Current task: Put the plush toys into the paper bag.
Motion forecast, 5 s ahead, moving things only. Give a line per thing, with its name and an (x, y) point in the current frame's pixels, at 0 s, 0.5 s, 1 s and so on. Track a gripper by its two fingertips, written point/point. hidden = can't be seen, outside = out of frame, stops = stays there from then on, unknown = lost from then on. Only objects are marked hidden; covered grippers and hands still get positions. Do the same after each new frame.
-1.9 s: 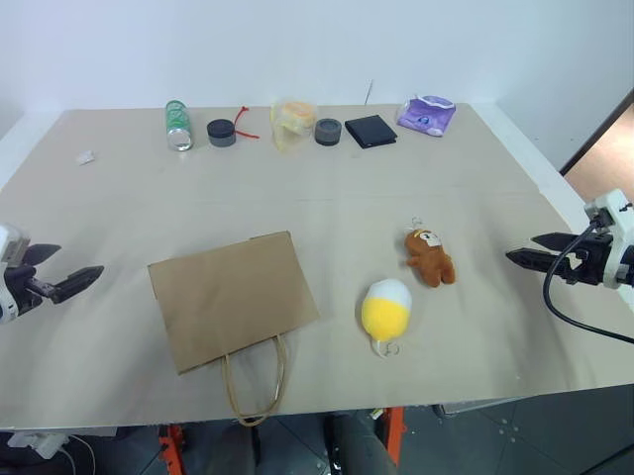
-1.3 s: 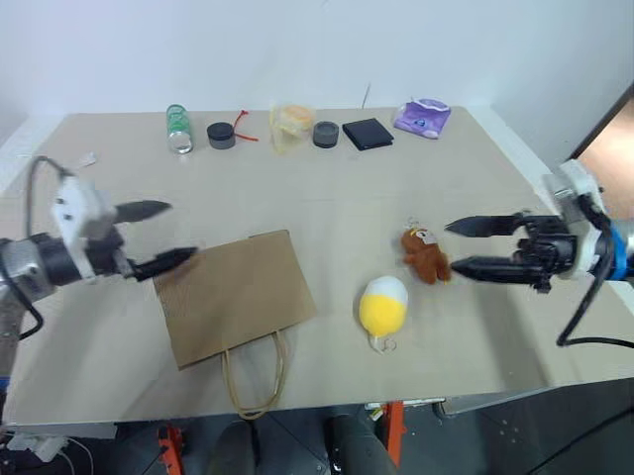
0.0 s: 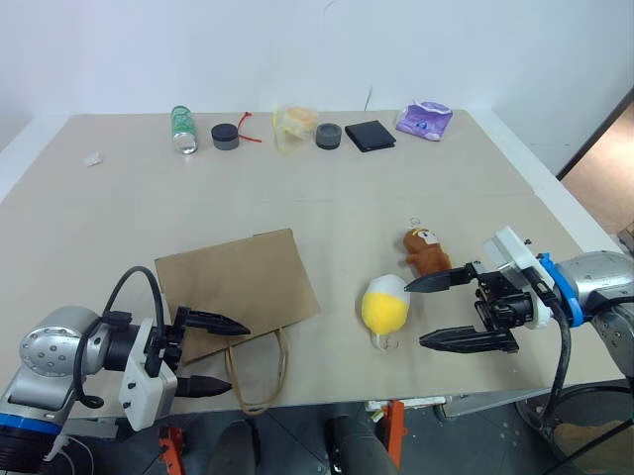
brown paper bag: (236, 298) (236, 298) (236, 298) (236, 298) (236, 298) (236, 298) (237, 289) (241, 255) (241, 254) (243, 249) (244, 245)
left gripper: (233, 386)/(251, 332) (236, 386)/(255, 331) (238, 387)/(256, 332) (238, 387)/(256, 332) (241, 385)/(259, 335) (245, 384)/(263, 337) (258, 353)/(261, 348) (268, 263)/(274, 258) (270, 257)/(276, 251) (237, 188)/(241, 191) (226, 165)/(229, 169)
right gripper: (403, 289)/(419, 341) (403, 290)/(417, 343) (402, 291)/(417, 343) (401, 291)/(416, 343) (401, 289)/(415, 342) (400, 288)/(414, 340) (399, 284)/(413, 336) (339, 259)/(337, 271) (271, 254)/(269, 263) (264, 269)/(262, 274) (264, 271)/(262, 275)

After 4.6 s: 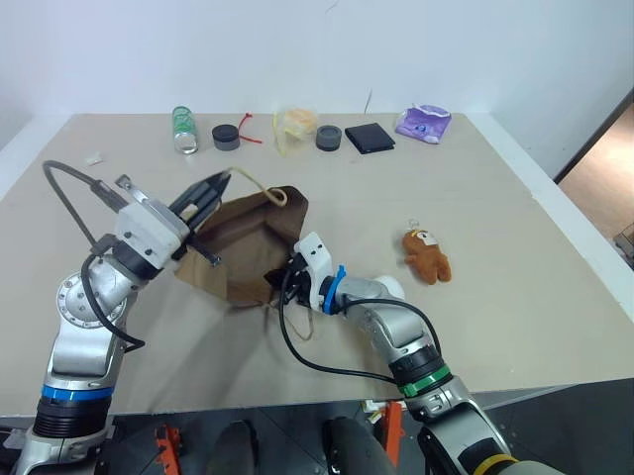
brown paper bag: (244, 247) (245, 244) (248, 240) (250, 237) (252, 236) (253, 237) (262, 236) stops
yellow and white plush chick: (385, 307) (385, 307) (378, 284) (370, 256) (344, 236) (253, 247) (256, 236) stops
brown plush monkey: (428, 255) (428, 255) (428, 255) (428, 255) (428, 255) (428, 255) (428, 255) hidden (420, 231) (362, 218) (314, 229)
left gripper: (229, 171)/(232, 176) (225, 163)/(228, 167) (239, 183)/(242, 187) (243, 185)/(246, 190) (249, 187)/(252, 192) (259, 188)/(262, 193) (259, 183)/(263, 188) stops
right gripper: (266, 273)/(263, 277) (263, 270)/(262, 274) (297, 244)/(289, 252) (333, 235)/(328, 241) (344, 230)/(340, 235) (254, 239)/(249, 245) (307, 217)/(285, 237) (362, 214)/(348, 230) (405, 214)/(400, 219) (364, 196)/(353, 208) (337, 206)/(319, 225)

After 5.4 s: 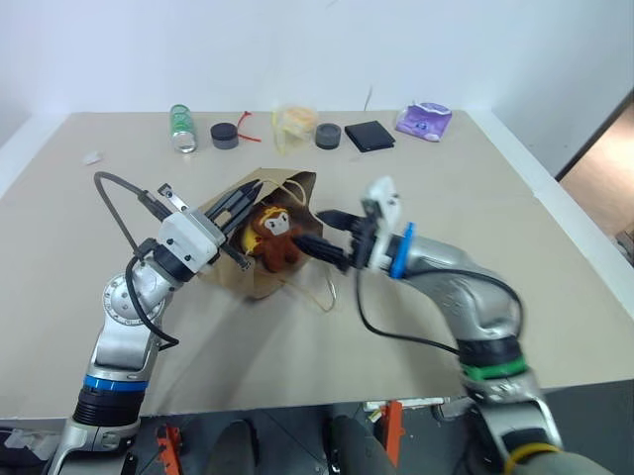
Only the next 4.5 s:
brown paper bag: (262, 234) (263, 218) (265, 199) (265, 186) (260, 205) (256, 221) (253, 220) (250, 221) (257, 218) (309, 300)
yellow and white plush chick: (260, 233) (265, 222) (272, 208) (279, 198) (271, 215) (263, 229) hidden hidden hidden hidden
brown plush monkey: (275, 237) (278, 213) (280, 184) (281, 159) (273, 182) (266, 200) (263, 199) (259, 196) (263, 192) (330, 272)
left gripper: (260, 179)/(263, 184) (247, 163)/(252, 168) (233, 142)/(240, 148) (222, 125)/(230, 131) (200, 153)/(229, 166) (184, 194)/(225, 210) (209, 235)/(246, 257) (207, 224)/(247, 240) (232, 231)/(239, 232) (258, 305)/(261, 309)
right gripper: (315, 214)/(291, 239) (336, 201)/(319, 224) (345, 168)/(334, 183) (347, 135)/(340, 142) (343, 166)/(331, 183) (325, 210)/(317, 220) (251, 223)/(248, 229) (239, 225)/(236, 231) (238, 217)/(236, 223) (388, 147)/(385, 151)

